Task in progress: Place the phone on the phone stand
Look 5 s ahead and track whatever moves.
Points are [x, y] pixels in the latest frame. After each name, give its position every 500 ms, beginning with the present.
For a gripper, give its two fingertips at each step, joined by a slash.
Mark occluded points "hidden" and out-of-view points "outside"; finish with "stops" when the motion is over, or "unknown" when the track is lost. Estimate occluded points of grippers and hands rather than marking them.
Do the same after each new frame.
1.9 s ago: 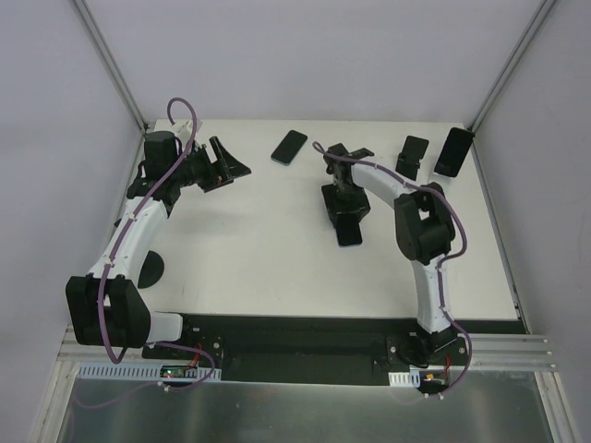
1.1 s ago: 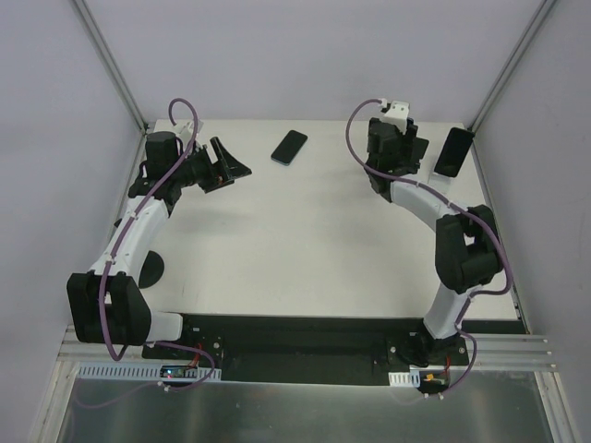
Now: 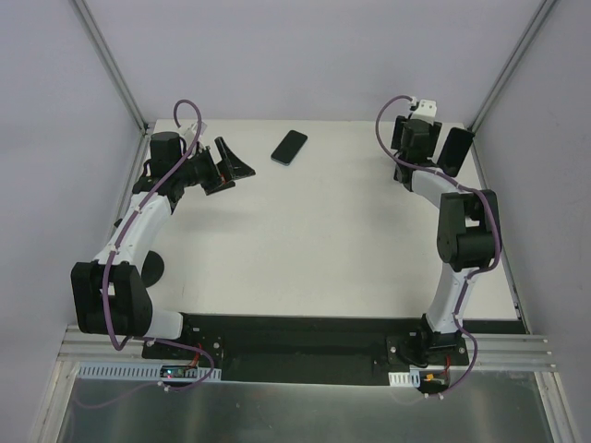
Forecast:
robot's left gripper: [236, 181]/[254, 170] [236, 181]/[254, 170] [238, 182]/[256, 170] [238, 182]/[256, 170] [239, 182]/[257, 171] [240, 183]/[258, 172] [240, 183]/[258, 172] [240, 183]/[258, 172] [233, 180]/[253, 171] [169, 229]/[201, 212] [126, 269]/[153, 239]
robot's right gripper: [405, 134]/[427, 138] [405, 137]/[426, 140] [406, 142]/[427, 145] [405, 142]/[427, 145] [405, 142]/[427, 144] [407, 141]/[428, 144] [406, 141]/[430, 145] [403, 139]/[432, 142] [371, 115]/[406, 116] [273, 210]/[300, 195] [269, 215]/[295, 196]

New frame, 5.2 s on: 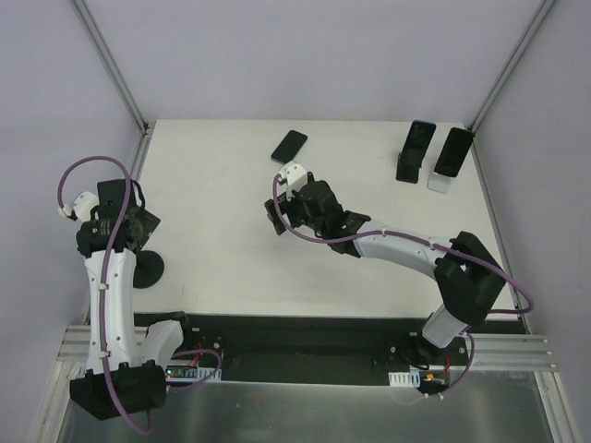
black round-base phone stand: [141, 258] [141, 258] [148, 253] [203, 236] [261, 233] [277, 234] stops
robot's left gripper: [121, 261]/[145, 230] [125, 240]/[134, 225] [136, 237]/[140, 231] [211, 215]/[217, 215] [259, 219]/[264, 222] [278, 222]/[281, 226] [263, 187]/[283, 209] [243, 148]/[270, 146] [256, 153]/[277, 147] [260, 153]/[279, 143] [270, 151]/[288, 143]
robot's right gripper: [269, 214]/[294, 196] [269, 215]/[293, 195] [270, 213]/[294, 193] [282, 204]/[308, 188] [290, 206]/[313, 188] [312, 195]/[335, 184] [314, 189]/[337, 181] [323, 184]/[346, 180] [329, 181]/[350, 180] stops

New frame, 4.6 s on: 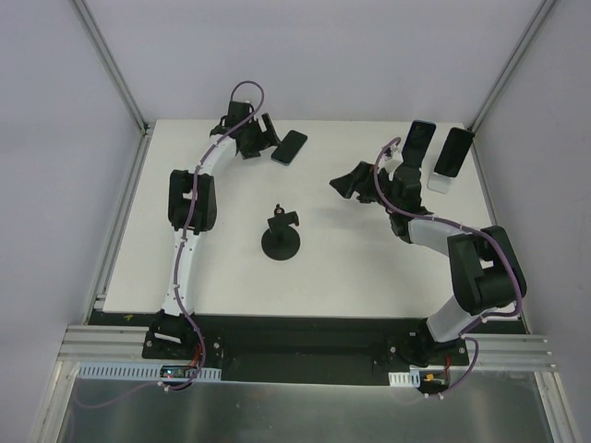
black phone with teal edge: [289, 147] [289, 147] [292, 149] [292, 149] [292, 149] [292, 149] [292, 149] [292, 149] [293, 149] [292, 158] [281, 179]
robot's left gripper: [262, 153]/[281, 143] [271, 152]/[290, 144] [277, 158]/[299, 155] [278, 164]/[302, 165] [271, 171]/[297, 171] [258, 143]/[275, 136] [268, 148]/[283, 139] [275, 147]/[282, 142] [282, 151]/[285, 148] [282, 161]/[284, 159] [268, 184]/[279, 179]
robot's right gripper: [331, 181]/[349, 183] [333, 177]/[350, 181] [335, 174]/[351, 178] [337, 171]/[351, 176] [332, 171]/[346, 178] [309, 152]/[320, 165] [303, 144]/[311, 155] [296, 152]/[302, 162] [295, 152]/[301, 161] [300, 166]/[302, 169] [287, 191]/[288, 192]

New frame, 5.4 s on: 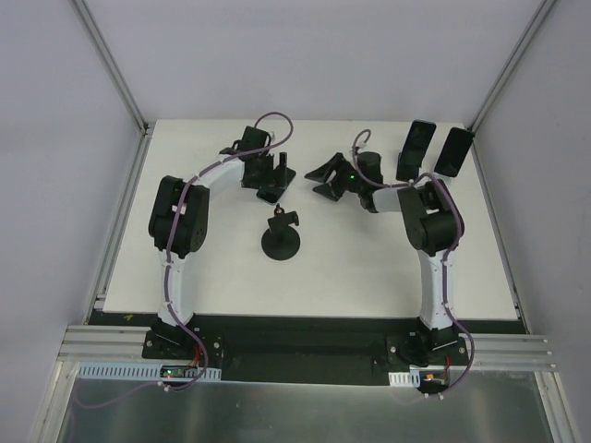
black phone with teal edge: [276, 186] [275, 186] [275, 186] [275, 186] [270, 189] [268, 188] [270, 188] [273, 191] [278, 185] [304, 177] [340, 171]
robot's left gripper: [260, 186]/[286, 186] [260, 187]/[285, 196] [262, 182]/[286, 193] [268, 183]/[283, 190] [264, 187]/[280, 195] [262, 185]/[278, 193] [266, 184]/[283, 191] [269, 187]/[285, 194] [273, 181]/[290, 188] [271, 173]/[295, 178] [258, 182]/[283, 178]
robot's right gripper: [305, 176]/[313, 188] [332, 162]/[337, 174] [334, 159]/[339, 171] [334, 159]/[339, 171] [334, 159]/[339, 171] [321, 156]/[326, 168] [289, 174]/[295, 188] [291, 172]/[294, 183] [289, 171]/[289, 172] [310, 162]/[310, 163] [356, 161]/[356, 162]

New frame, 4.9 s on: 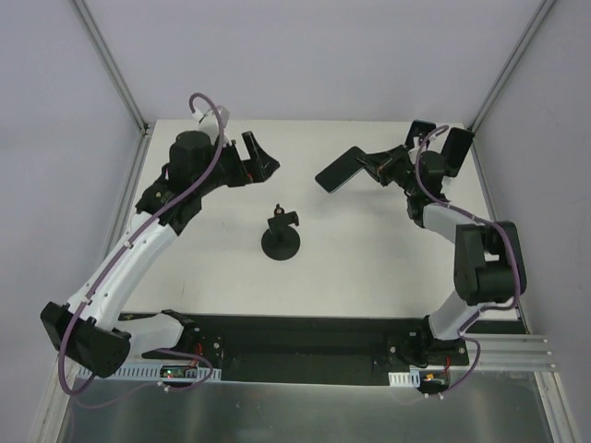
black phone with teal edge: [341, 169] [336, 187] [339, 198] [352, 200] [356, 202] [356, 207] [344, 220] [311, 254] [293, 283] [294, 300] [295, 302]
robot's left gripper: [250, 167]/[278, 164] [307, 211]/[315, 214] [331, 226]/[334, 233] [323, 228]/[329, 232] [339, 225]/[343, 228] [344, 224]/[346, 227] [339, 228]/[340, 229] [292, 264]/[293, 265] [275, 291]/[276, 292] [276, 305]/[276, 307] [281, 305]/[281, 306]
robot's right gripper: [357, 156]/[357, 157] [366, 170]/[366, 170] [363, 188]/[363, 188] [375, 186]/[375, 187] [378, 188]/[379, 188] [381, 196]/[381, 196] [377, 203]/[376, 205] [346, 250]/[361, 238] [313, 274]/[321, 253] [299, 304]/[302, 284] [301, 317]/[302, 302]

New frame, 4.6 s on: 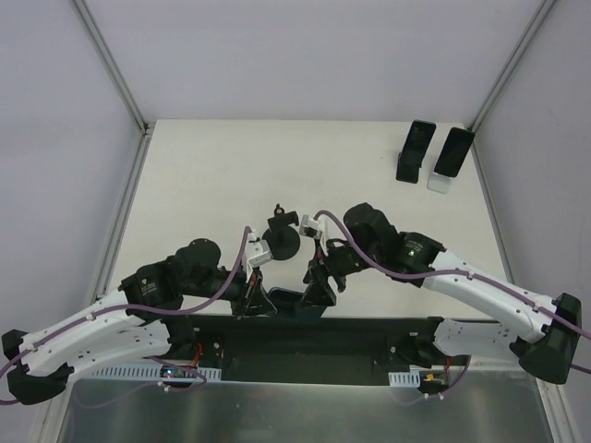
black phone with teal edge: [295, 304] [295, 302] [291, 306] [292, 305] [298, 271] [308, 243] [312, 241] [314, 240] [314, 240] [314, 240] [292, 247]
robot's left gripper: [277, 308]/[277, 309] [280, 305]/[281, 306] [276, 307]/[276, 308] [277, 305]/[277, 306] [265, 255]/[288, 274] [277, 237]/[307, 237] [298, 235]/[328, 232] [305, 230]/[327, 224] [306, 226]/[328, 223] [306, 224]/[328, 223] [283, 224]/[306, 226]
robot's right gripper: [300, 304]/[304, 283] [300, 318]/[301, 308] [295, 323]/[295, 322] [294, 321]/[294, 320] [300, 282]/[300, 281] [303, 256]/[303, 255] [304, 251]/[305, 251] [307, 252]/[308, 251] [307, 252]/[308, 251] [307, 253]/[308, 252] [301, 264]/[325, 246]

